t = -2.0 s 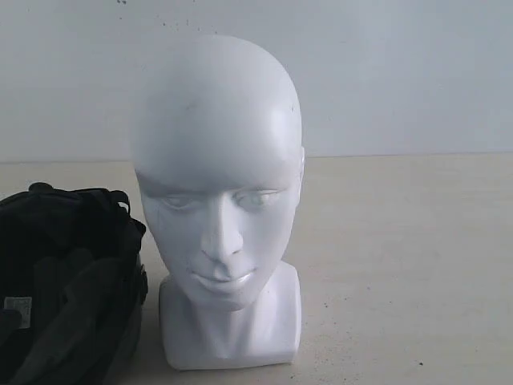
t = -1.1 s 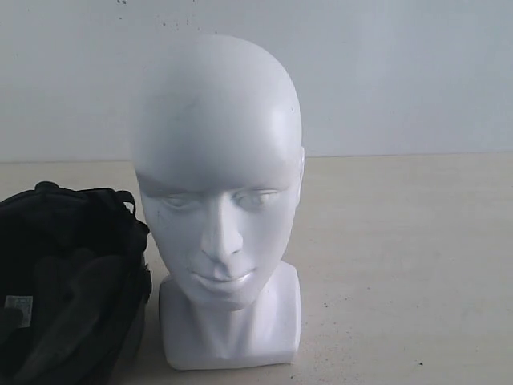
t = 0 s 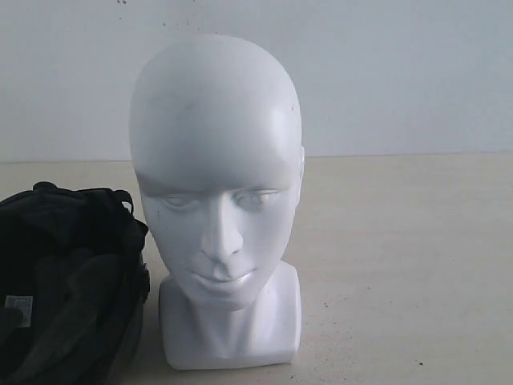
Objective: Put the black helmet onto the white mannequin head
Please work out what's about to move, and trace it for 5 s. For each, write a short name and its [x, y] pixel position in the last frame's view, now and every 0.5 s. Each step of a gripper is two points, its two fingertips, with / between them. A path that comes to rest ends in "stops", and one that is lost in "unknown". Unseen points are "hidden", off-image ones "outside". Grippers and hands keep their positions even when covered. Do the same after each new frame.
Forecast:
left gripper: outside outside [36, 285]/[28, 321] [130, 286]/[126, 321] [150, 279]/[143, 319] [146, 292]/[137, 330] [142, 304]/[131, 341] [121, 299]/[107, 335] [117, 283]/[99, 315] [156, 262]/[148, 280] [162, 280]/[155, 295]

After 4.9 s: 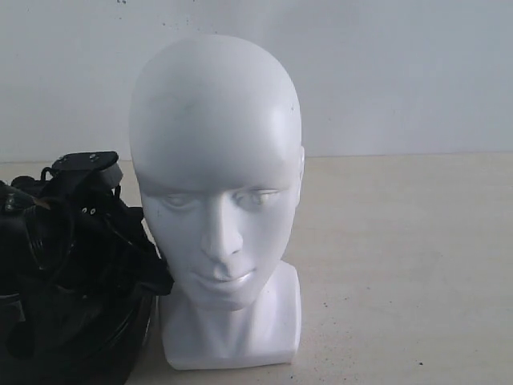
black helmet with tinted visor: [72, 279] [63, 267] [54, 255] [57, 257] [57, 258] [58, 258] [60, 258] [56, 261] [37, 275] [18, 215] [1, 52]
left gripper: [172, 279]/[165, 292] [126, 282]/[113, 306] [80, 285]/[60, 321] [48, 280]/[33, 316] [31, 284]/[19, 316] [28, 252]/[35, 308] [23, 217]/[51, 298] [17, 200]/[55, 291] [13, 218]/[23, 295] outside outside

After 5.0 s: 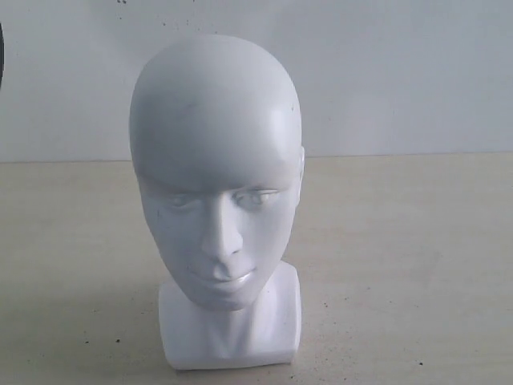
black helmet with tinted visor: [1, 52] hidden hidden hidden [271, 16] [308, 29] [322, 43] [297, 59] [260, 71] [231, 80] [230, 78]
left gripper: outside outside outside outside outside outside outside [188, 0]/[172, 30] [145, 0]/[129, 37] [116, 0]/[103, 52] [115, 0]/[103, 43]

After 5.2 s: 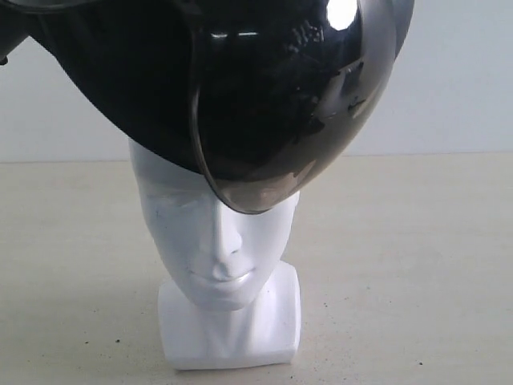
black helmet with tinted visor: [232, 76] [232, 76] [236, 82] [238, 88] [231, 101] [224, 113] [219, 121] [215, 124] [220, 130] [215, 127] [215, 127]
left gripper: [116, 0]/[104, 36] [123, 0]/[109, 33] [130, 0]/[115, 37] [131, 0]/[119, 42] [124, 3]/[112, 59] [117, 5]/[105, 76] [111, 13]/[99, 92] [107, 30]/[96, 104] [105, 47]/[95, 114] [84, 156]/[91, 167] [61, 171]/[66, 181]

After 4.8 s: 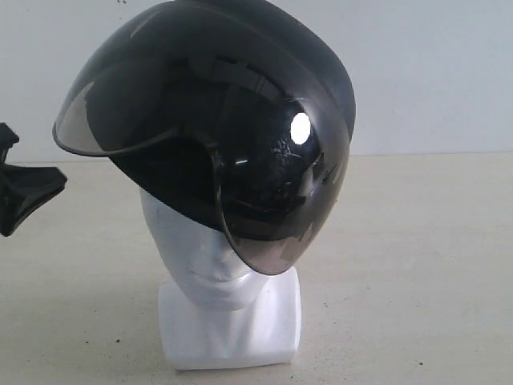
black helmet with tinted visor: [215, 127] [215, 127] [215, 127] [215, 127] [215, 127] [213, 124] [218, 124] [221, 122] [224, 121] stops
left gripper: [61, 171]/[66, 181] outside outside outside outside [104, 6]/[105, 18] [123, 26]/[119, 48] [116, 33]/[112, 56] [108, 39]/[105, 63] [102, 43]/[100, 69] [102, 46]/[99, 71]
right gripper: outside outside outside outside [385, 148]/[382, 159] [349, 118]/[349, 131] [345, 84]/[346, 101] [361, 73]/[360, 90] [376, 62]/[374, 78] [395, 75]/[394, 91] [363, 103]/[364, 122]

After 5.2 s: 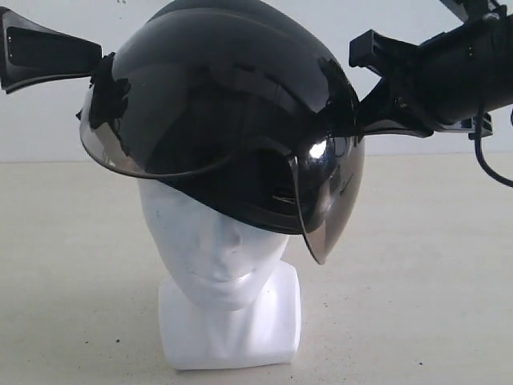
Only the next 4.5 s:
black helmet with tinted visor: [227, 120] [214, 110] [208, 105] [205, 103] [205, 104] [208, 104] stops
left gripper: [102, 47]/[99, 72] [89, 78]/[85, 105] [77, 96]/[73, 126] [71, 106]/[68, 137] [68, 98]/[66, 126] [46, 47]/[46, 65] [46, 4]/[47, 19] [82, 4]/[83, 22] [104, 5]/[104, 28] [113, 9]/[113, 39]
right gripper: [353, 112]/[354, 132] [344, 81]/[345, 102] [334, 60]/[335, 80] [323, 47]/[325, 69] [342, 60]/[341, 81] outside outside outside [300, 1]/[303, 15] [289, 7]/[295, 27]

